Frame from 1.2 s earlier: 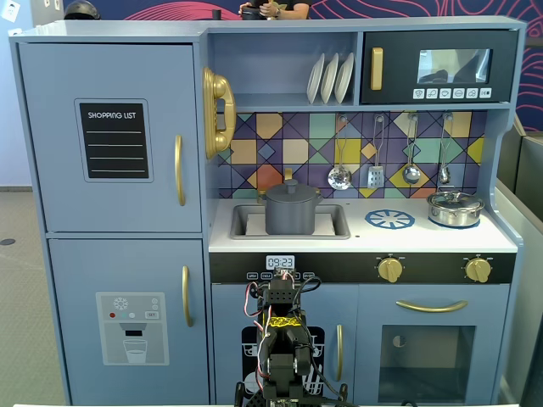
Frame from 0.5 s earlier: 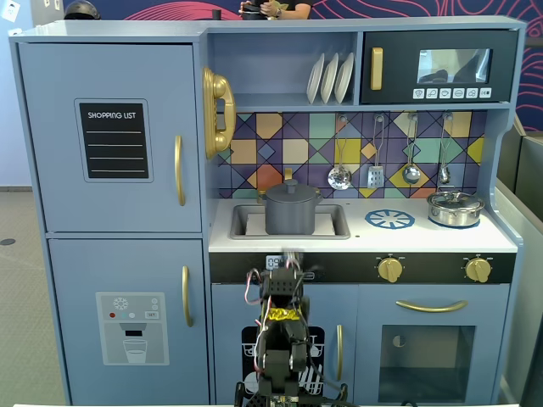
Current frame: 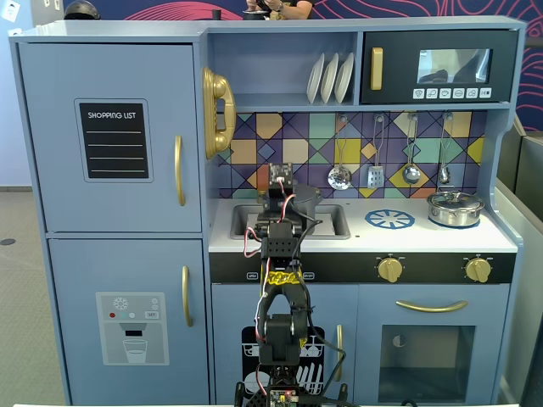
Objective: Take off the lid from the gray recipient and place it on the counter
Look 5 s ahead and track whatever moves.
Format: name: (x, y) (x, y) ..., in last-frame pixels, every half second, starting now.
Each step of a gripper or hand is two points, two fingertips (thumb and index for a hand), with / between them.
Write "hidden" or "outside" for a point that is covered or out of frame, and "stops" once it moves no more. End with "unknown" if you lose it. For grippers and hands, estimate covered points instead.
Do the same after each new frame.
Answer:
gray pot lid: (291, 192) (291, 192) (291, 192) (291, 192) (291, 189) (304, 181) (367, 198) (382, 218) (383, 229) stops
black robot gripper: (275, 203)/(287, 203) (281, 187)/(298, 187) (283, 186)/(300, 186) (285, 185)/(299, 185) (287, 181)/(295, 181) (299, 173)/(308, 174) (363, 188)/(372, 191) (378, 209)/(387, 212) (379, 220)/(388, 222) (376, 210)/(388, 213) (373, 201)/(389, 203)
human hand on the left: (256, 6)/(251, 10) (257, 6)/(253, 10) (249, 5)/(246, 9) (249, 4)/(245, 8) (245, 1)/(240, 5) (244, 4)/(238, 10) (248, 4)/(240, 11) (251, 3)/(244, 9) (259, 2)/(255, 4) (256, 2)/(251, 5) (254, 2)/(248, 6)

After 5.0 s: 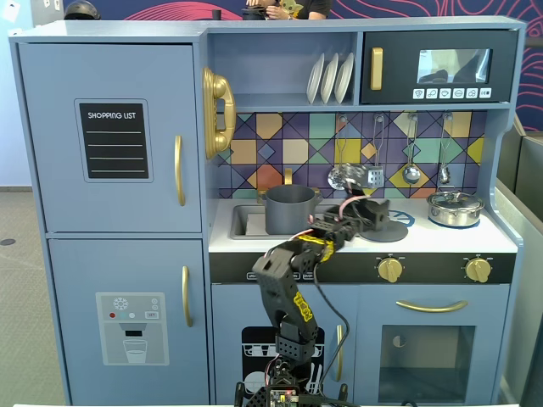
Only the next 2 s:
black robot gripper: (373, 201)/(389, 203) (310, 244)/(321, 245) (284, 300)/(291, 300) (283, 316)/(289, 316) (283, 317)/(289, 317)

